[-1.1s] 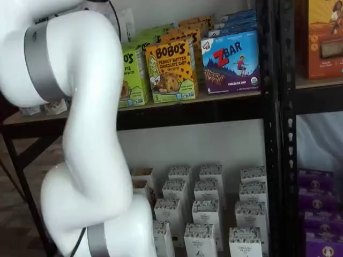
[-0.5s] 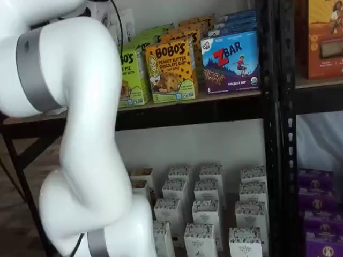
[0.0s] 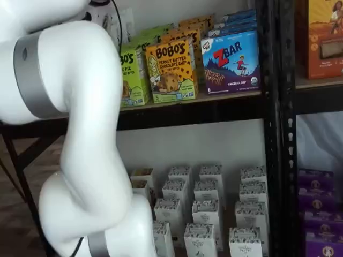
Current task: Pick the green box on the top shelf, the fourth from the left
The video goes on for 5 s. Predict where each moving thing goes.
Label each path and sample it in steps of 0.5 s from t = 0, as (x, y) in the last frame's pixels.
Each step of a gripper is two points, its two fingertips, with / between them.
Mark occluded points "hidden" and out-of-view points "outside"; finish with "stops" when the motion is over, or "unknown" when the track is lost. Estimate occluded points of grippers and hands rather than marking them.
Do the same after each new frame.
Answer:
white robot gripper: (102, 59)/(114, 58) (106, 59)/(118, 58) (113, 55)/(124, 54) (118, 52)/(128, 51) (121, 49)/(130, 48) (121, 49)/(130, 48) (120, 52)/(130, 51) (120, 56)/(130, 55) (121, 59)/(130, 58) stops

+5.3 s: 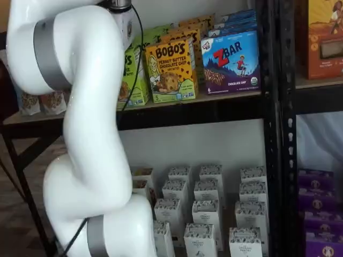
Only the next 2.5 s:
green Bobo's apple pie box: (127, 78) (127, 78) (126, 76) (122, 72) (116, 67) (112, 67)
white robot gripper: (121, 60)/(130, 59) (123, 60)/(128, 59) (122, 58)/(127, 57) (117, 53)/(123, 52) (111, 47)/(117, 46) (107, 46)/(113, 45)

